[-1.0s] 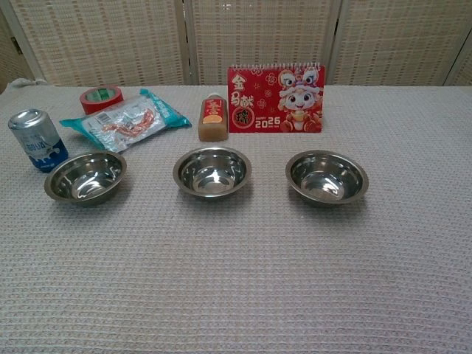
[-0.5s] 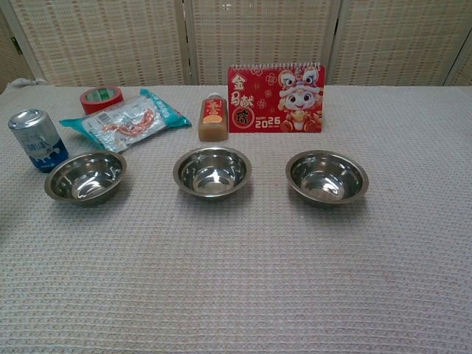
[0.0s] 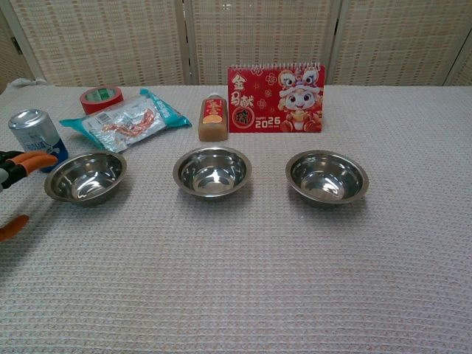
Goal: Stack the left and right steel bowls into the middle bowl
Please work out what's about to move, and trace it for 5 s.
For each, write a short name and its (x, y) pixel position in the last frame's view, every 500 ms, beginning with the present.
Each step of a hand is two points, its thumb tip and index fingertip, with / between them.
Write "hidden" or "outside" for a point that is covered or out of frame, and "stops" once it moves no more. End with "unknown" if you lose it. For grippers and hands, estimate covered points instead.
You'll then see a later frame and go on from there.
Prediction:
steel bowl: (86, 178) (86, 178) (92, 159) (144, 144) (202, 153) (212, 171) (211, 176) stops
steel bowl: (327, 178) (327, 178) (327, 178) (327, 178) (327, 178) (327, 178) (327, 178) (327, 178) (323, 173) (292, 147) (217, 148)
left robot hand: (27, 218)/(55, 159) (52, 210)/(66, 186) (72, 184)/(76, 177) (124, 164)/(126, 159) (178, 170)/(187, 157) (183, 187)/(219, 137) (73, 178)/(108, 118) outside outside outside outside
right robot hand: outside outside outside outside outside outside outside (426, 206)/(390, 157) (349, 202)/(332, 181) (312, 171)/(309, 165) (239, 168)/(227, 146)

